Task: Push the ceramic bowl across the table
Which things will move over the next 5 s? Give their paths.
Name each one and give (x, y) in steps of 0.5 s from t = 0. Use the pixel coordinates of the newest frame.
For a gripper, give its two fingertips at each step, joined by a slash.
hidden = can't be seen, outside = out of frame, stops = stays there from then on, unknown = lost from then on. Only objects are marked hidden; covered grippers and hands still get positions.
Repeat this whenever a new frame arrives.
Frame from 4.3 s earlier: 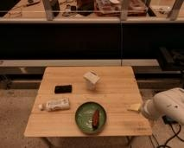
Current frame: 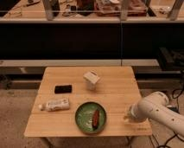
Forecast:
green ceramic bowl: (91, 118) (91, 118) (91, 118) (91, 118) (91, 118) (89, 118) (85, 118) (82, 117) (79, 117) (75, 117) (72, 117)
reddish-brown sausage: (96, 119) (96, 119) (96, 119) (96, 119) (96, 119) (94, 119) (90, 119) (86, 119) (83, 119) (79, 119) (75, 119)
robot's right gripper: (130, 121)/(121, 116) (129, 120)/(120, 116) (129, 120)/(120, 116) (127, 120)/(118, 117) (120, 119)/(119, 119) (114, 120)/(113, 120) (107, 121)/(106, 121) (102, 122)/(100, 122) (102, 121)/(94, 120) (97, 121)/(89, 120) (94, 117)/(86, 117)

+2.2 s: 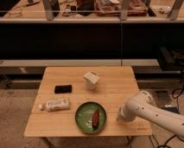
green ceramic bowl: (91, 118) (87, 118) (84, 118) (81, 117) (77, 117) (74, 117) (71, 117) (67, 117) (66, 117) (64, 117) (63, 118)
reddish-brown sausage: (96, 119) (92, 119) (89, 119) (85, 119) (81, 119) (78, 119) (74, 119) (70, 119) (69, 119) (68, 119) (67, 120)
robot's right gripper: (118, 120)/(117, 119) (111, 120)/(110, 120) (105, 122)/(103, 121) (100, 122)/(97, 122) (100, 122)/(92, 121) (97, 118)/(89, 118) (92, 118)/(84, 117) (90, 116)/(82, 116) (89, 114)/(81, 115) (87, 114)/(79, 115) (82, 114)/(74, 115)

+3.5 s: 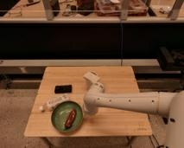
green ceramic bowl: (67, 117) (66, 117) (64, 117) (63, 118) (62, 118) (60, 118) (59, 119) (57, 119) (56, 119) (55, 119) (53, 120)
reddish-brown sausage: (70, 119) (69, 119) (68, 119) (67, 120) (66, 120) (65, 121) (63, 121) (62, 121) (61, 122) (60, 122) (59, 123)
robot's right gripper: (90, 116)/(82, 116) (89, 114)/(81, 115) (87, 114)/(79, 115) (82, 114)/(74, 115) (81, 115)/(73, 116) (82, 114)/(74, 115) (79, 115)/(71, 116) (80, 113)/(72, 114) (77, 113)/(69, 114) stops

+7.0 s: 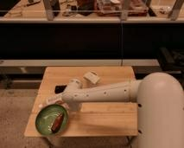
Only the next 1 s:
green ceramic bowl: (52, 120) (41, 123) (40, 124)
reddish-brown sausage: (57, 123) (47, 127) (47, 128)
robot's right gripper: (77, 113)/(68, 114) (63, 119)/(61, 119) (66, 118)/(59, 120)

